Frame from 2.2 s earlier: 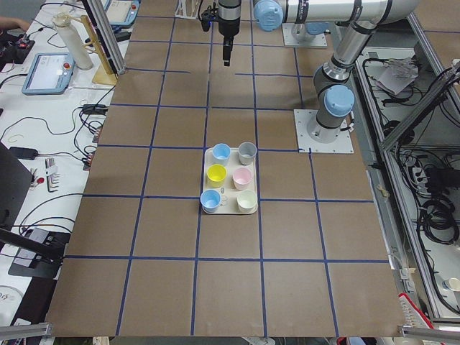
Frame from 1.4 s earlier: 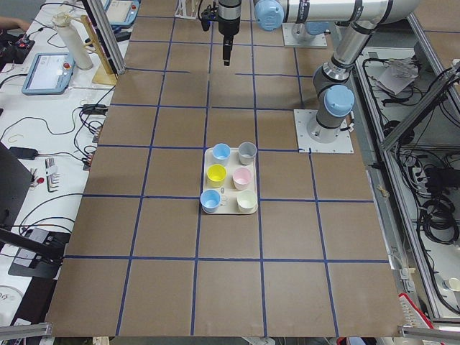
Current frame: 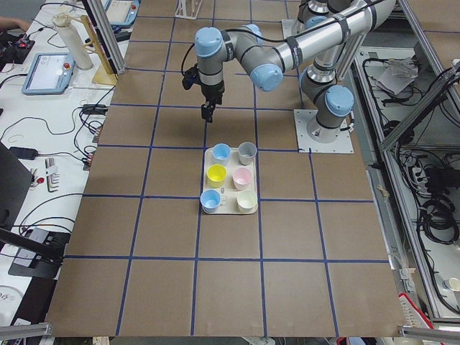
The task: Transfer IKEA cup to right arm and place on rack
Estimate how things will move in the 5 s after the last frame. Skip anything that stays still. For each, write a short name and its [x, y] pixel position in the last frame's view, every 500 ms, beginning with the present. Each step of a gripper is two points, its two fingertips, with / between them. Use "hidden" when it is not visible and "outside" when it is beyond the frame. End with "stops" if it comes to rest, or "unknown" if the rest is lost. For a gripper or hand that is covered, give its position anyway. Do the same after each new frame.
light blue cup: [221, 155] [221, 155] [221, 155] [221, 155] [221, 155] [222, 154] [221, 149] [218, 122] [214, 77] [211, 30] hidden
robot's left gripper: [210, 121]/[219, 105] [207, 146]/[218, 131] [208, 154]/[219, 141] [211, 159]/[220, 147] [212, 161]/[220, 150] [213, 162]/[220, 152] [215, 156]/[216, 156] [213, 135]/[213, 134] [211, 87]/[211, 86] [212, 38]/[212, 38] [221, 10]/[221, 9]

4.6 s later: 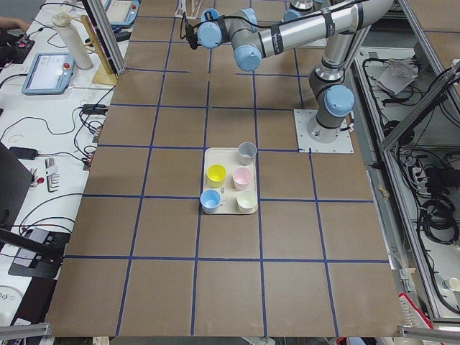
robot's left gripper: [214, 29]/[214, 29] [223, 2]/[223, 2] outside outside outside outside outside outside outside [228, 1]/outside [217, 39]/[208, 19]

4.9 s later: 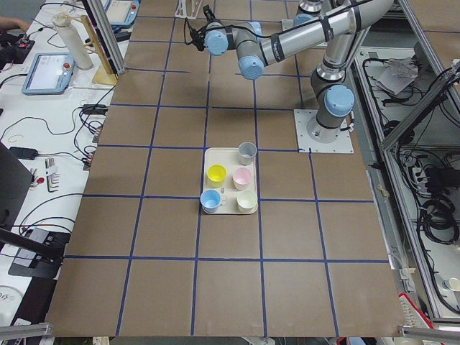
robot's left gripper: [219, 33]/[210, 13] [208, 61]/[201, 41] [207, 73]/[205, 55] [219, 71]/[220, 56] [232, 65]/[233, 50] [236, 60]/[238, 46] stops

